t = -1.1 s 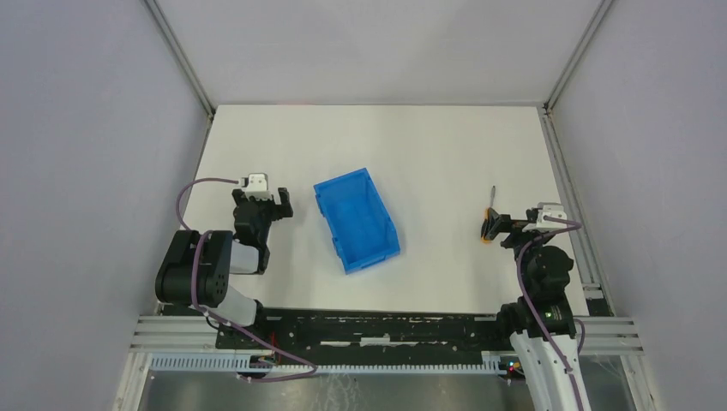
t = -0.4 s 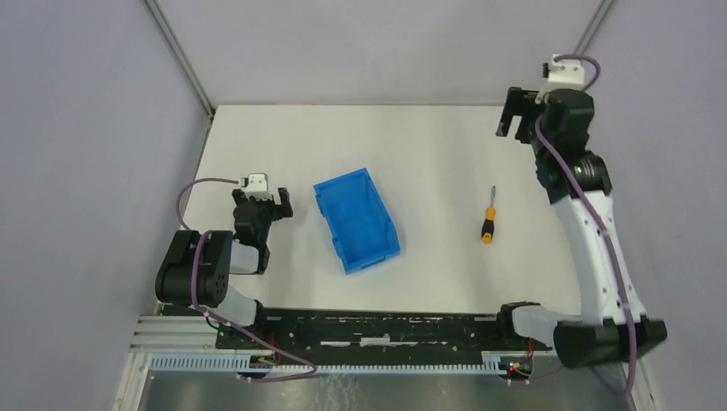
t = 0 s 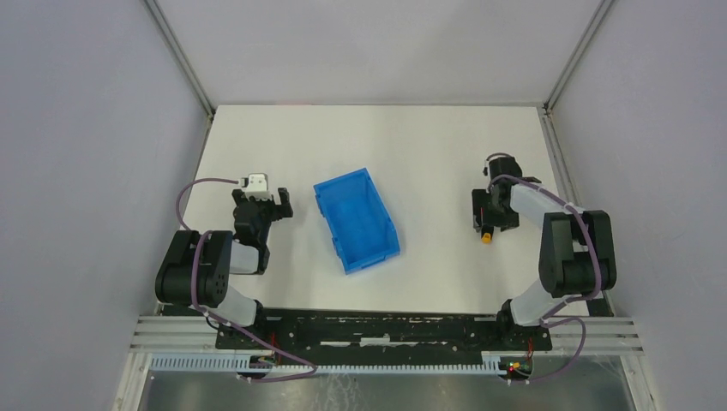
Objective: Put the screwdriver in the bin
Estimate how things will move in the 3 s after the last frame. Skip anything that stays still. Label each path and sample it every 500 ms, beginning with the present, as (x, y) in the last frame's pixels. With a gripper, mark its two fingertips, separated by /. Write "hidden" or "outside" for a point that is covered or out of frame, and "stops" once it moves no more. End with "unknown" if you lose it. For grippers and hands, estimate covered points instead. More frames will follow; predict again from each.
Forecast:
screwdriver with orange and black handle: (490, 216) (495, 180) (439, 170) (359, 204) (361, 227) stops
right gripper: (477, 228)/(501, 228) (488, 194)/(501, 193) (439, 186)/(452, 184) (365, 220)/(376, 214) (360, 236)/(374, 229) (369, 224)/(390, 217) (445, 232)/(481, 231)

